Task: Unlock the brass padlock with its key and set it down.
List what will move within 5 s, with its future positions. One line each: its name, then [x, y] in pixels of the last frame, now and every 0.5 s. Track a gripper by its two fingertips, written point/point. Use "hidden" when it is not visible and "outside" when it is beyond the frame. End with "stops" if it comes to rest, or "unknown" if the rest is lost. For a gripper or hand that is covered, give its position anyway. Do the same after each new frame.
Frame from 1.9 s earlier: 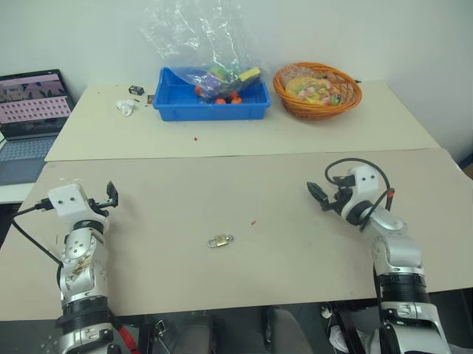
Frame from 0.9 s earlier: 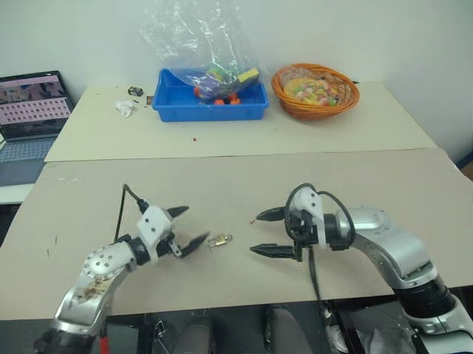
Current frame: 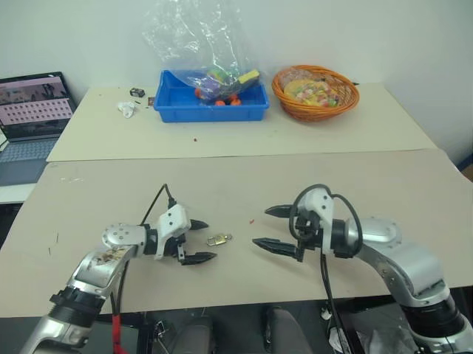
brass padlock: [217, 241] [217, 241] [215, 233] [211, 215] [213, 200] [214, 194] [214, 195] [214, 195] [216, 196] stops
small silver key: [229, 238] [229, 238] [226, 231] [222, 213] [226, 198] [228, 192] [227, 193] [227, 194] [229, 195] stops
left gripper: [209, 226]/[217, 254] [220, 225]/[228, 254] [219, 228]/[221, 237] [215, 211]/[217, 218] [219, 202]/[217, 195] [220, 199]/[218, 187] [220, 199]/[218, 187] [220, 200]/[218, 187] [222, 201]/[220, 188] stops
right gripper: [252, 240]/[264, 212] [252, 235]/[265, 207] [252, 233]/[266, 205] [248, 226]/[263, 202] [236, 211]/[251, 193] [229, 203]/[240, 190] [227, 199]/[233, 192] [225, 195]/[227, 193] [231, 189]/[232, 187] [236, 183]/[238, 182] [234, 188]/[235, 186]

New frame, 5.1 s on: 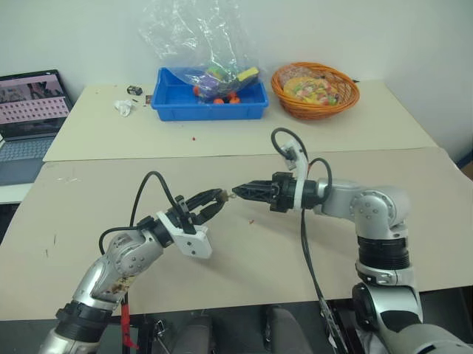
brass padlock: [219, 197] [218, 196] [217, 196] [221, 190] [228, 183] [233, 197] [234, 203] [236, 208] [238, 213] [237, 216] [232, 211]
left gripper: [225, 202]/[222, 190] [224, 202]/[222, 189] [223, 203]/[222, 189] [225, 206]/[219, 183] [228, 209]/[217, 178] [233, 207]/[226, 194] [233, 203]/[230, 200] [230, 201]/[228, 199] stops
right gripper: [232, 190]/[234, 188] [223, 202]/[226, 196] [218, 201]/[222, 197] [221, 196]/[224, 192] [228, 189]/[230, 186] [233, 202]/[235, 199] [235, 209]/[236, 206] [237, 214]/[238, 211] [239, 218]/[241, 215] [238, 221]/[240, 218] [233, 215]/[235, 212]

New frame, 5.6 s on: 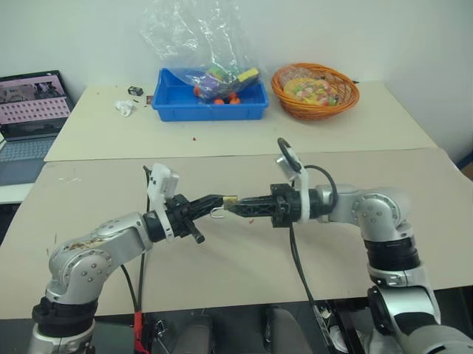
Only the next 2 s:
brass padlock: [226, 204] [239, 196] [253, 224] stops
left gripper: [228, 198]/[227, 195] [206, 204]/[205, 202] [219, 215]/[218, 212] [221, 216]/[220, 214] [223, 217]/[222, 215]
right gripper: [227, 209]/[229, 205] [240, 200]/[242, 197] [251, 226]/[253, 223] [263, 226]/[267, 219] [277, 228]/[283, 216]

